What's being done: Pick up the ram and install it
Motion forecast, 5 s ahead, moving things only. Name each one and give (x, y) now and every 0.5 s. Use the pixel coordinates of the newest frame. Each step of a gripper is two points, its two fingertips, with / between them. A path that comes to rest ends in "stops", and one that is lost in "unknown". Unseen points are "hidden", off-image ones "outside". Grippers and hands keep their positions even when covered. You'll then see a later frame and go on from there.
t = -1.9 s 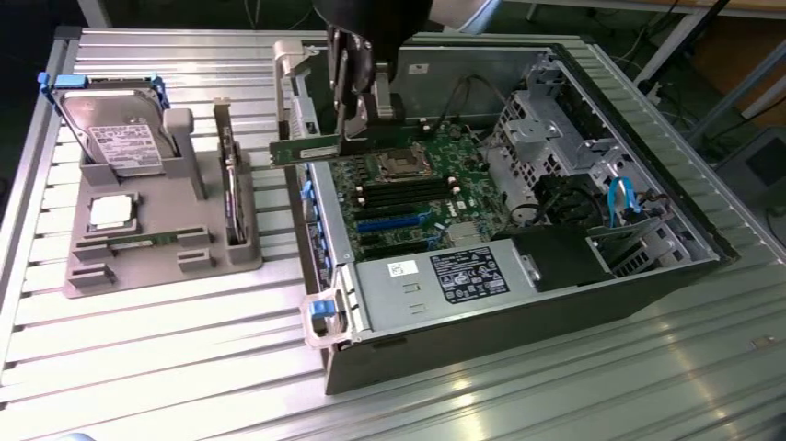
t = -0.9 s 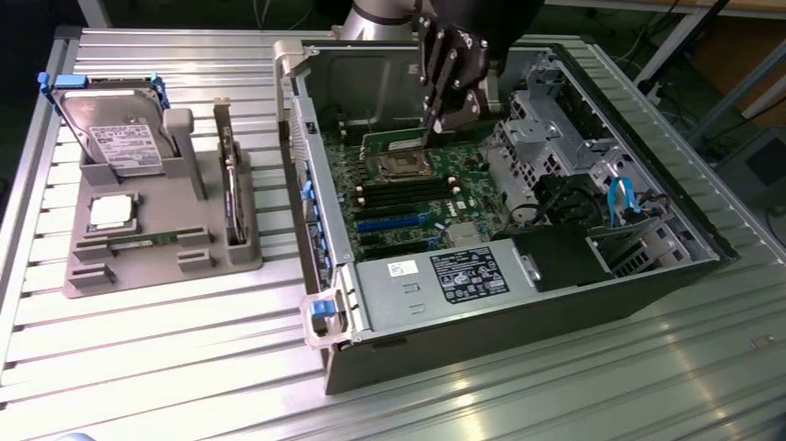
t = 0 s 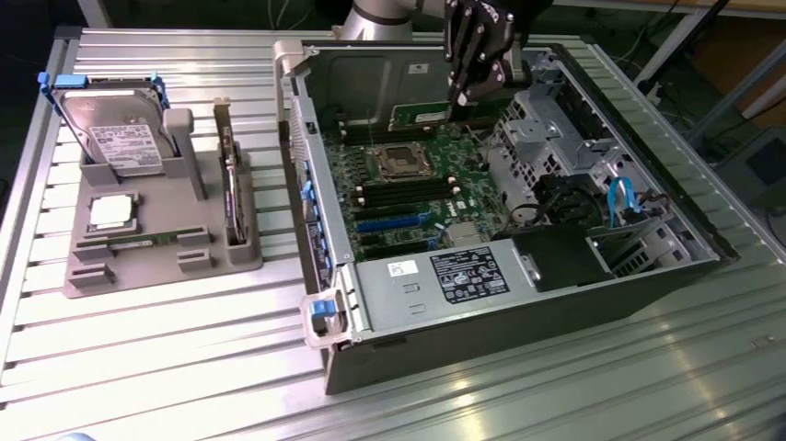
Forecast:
green RAM stick: (452, 113) (451, 107) (449, 102) (447, 96) (441, 84) (438, 77) (439, 76) (440, 77) (437, 86) stops
robot gripper: (453, 115)/(452, 109) (451, 110)/(450, 104) (449, 104)/(448, 98) (447, 98)/(446, 92) (442, 85)/(441, 79) (440, 78)/(438, 72) (440, 78)/(439, 72) (441, 78)/(440, 72) (438, 87)/(437, 81) stops

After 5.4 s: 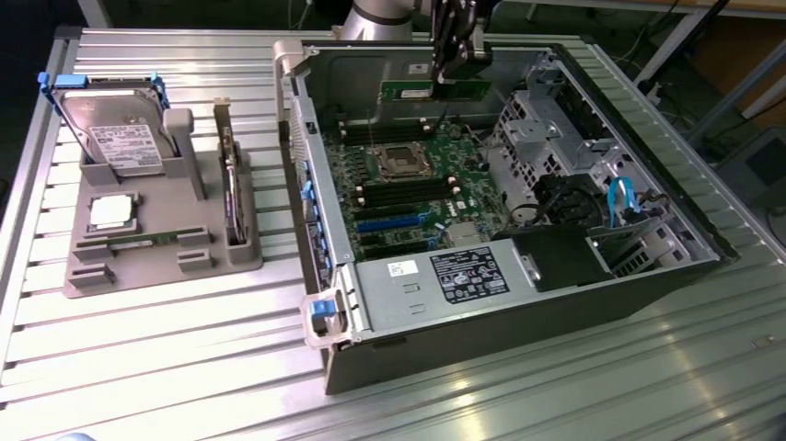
green RAM stick: (435, 91) (434, 97) (432, 103) (431, 109) (429, 120) (427, 124) (427, 127) (424, 135) (421, 145) (420, 149) (418, 153)
robot gripper: (436, 93)/(435, 87) (434, 99)/(433, 93) (433, 105)/(431, 98) (431, 110)/(430, 104) (429, 121)/(428, 115) (429, 126)/(427, 120) (427, 129)/(426, 123) (424, 136)/(423, 130) (421, 146)/(420, 140) (420, 150)/(419, 144) (418, 154)/(417, 148)

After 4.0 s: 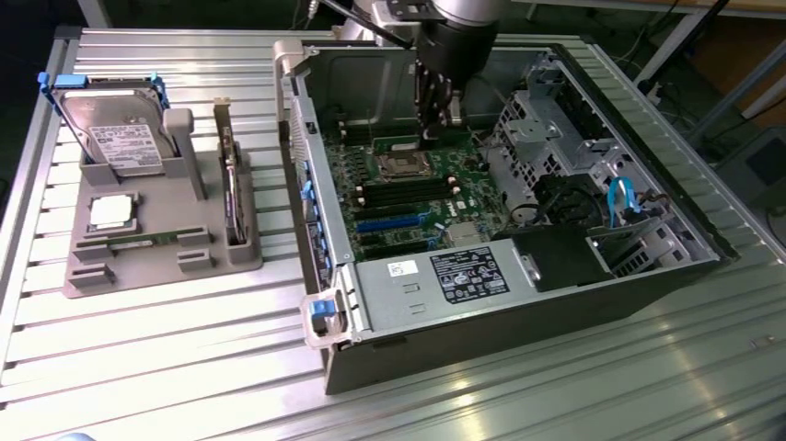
green RAM stick: (421, 145) (420, 149) (418, 153) (417, 158) (416, 161) (415, 164) (414, 168) (414, 171) (413, 175) (413, 178) (413, 182)
robot gripper: (421, 146)/(420, 140) (420, 150)/(419, 144) (418, 154)/(417, 148) (417, 159)/(416, 153) (416, 162)/(415, 156) (416, 165)/(415, 159) (415, 168)/(414, 162) (415, 171)/(414, 165) (415, 175)/(413, 168) (414, 178)/(413, 172) (414, 182)/(413, 176)

